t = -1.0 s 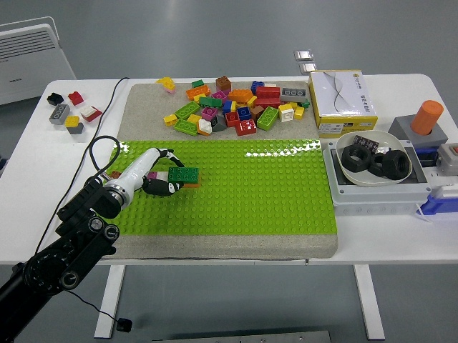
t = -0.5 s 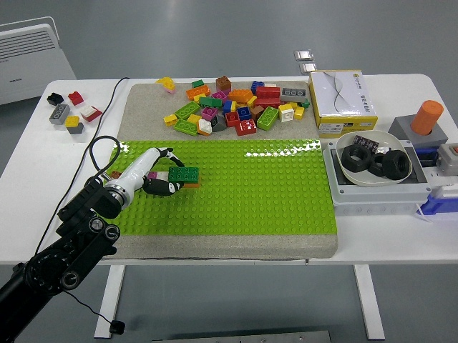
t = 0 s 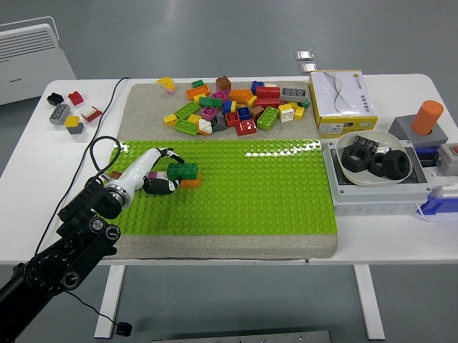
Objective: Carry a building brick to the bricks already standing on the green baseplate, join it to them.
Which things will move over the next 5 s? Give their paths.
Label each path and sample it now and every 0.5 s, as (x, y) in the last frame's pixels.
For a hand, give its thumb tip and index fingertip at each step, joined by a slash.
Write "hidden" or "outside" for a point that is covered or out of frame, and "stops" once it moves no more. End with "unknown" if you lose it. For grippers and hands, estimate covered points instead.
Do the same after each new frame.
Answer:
white and black robot hand: (180, 179)/(184, 162) (182, 183)/(185, 166) (182, 185)/(184, 164) (183, 186)/(181, 155) (189, 177)/(179, 149) (198, 166)/(179, 161) (200, 172)/(182, 169) (199, 174)/(182, 171) (197, 175)/(181, 171) (197, 173)/(180, 169) (185, 163)/(169, 160)

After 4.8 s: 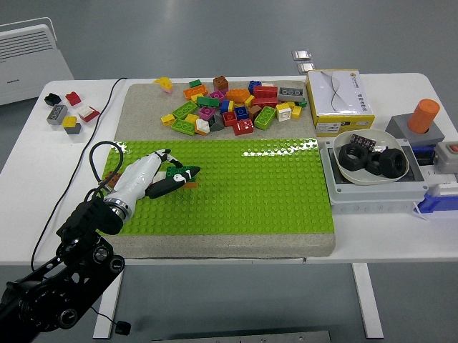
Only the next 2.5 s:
white and black robot hand: (200, 169)/(182, 166) (164, 153)/(151, 151) (137, 166)/(118, 148) (117, 186)/(93, 154) (113, 190)/(90, 159) (117, 189)/(95, 161)

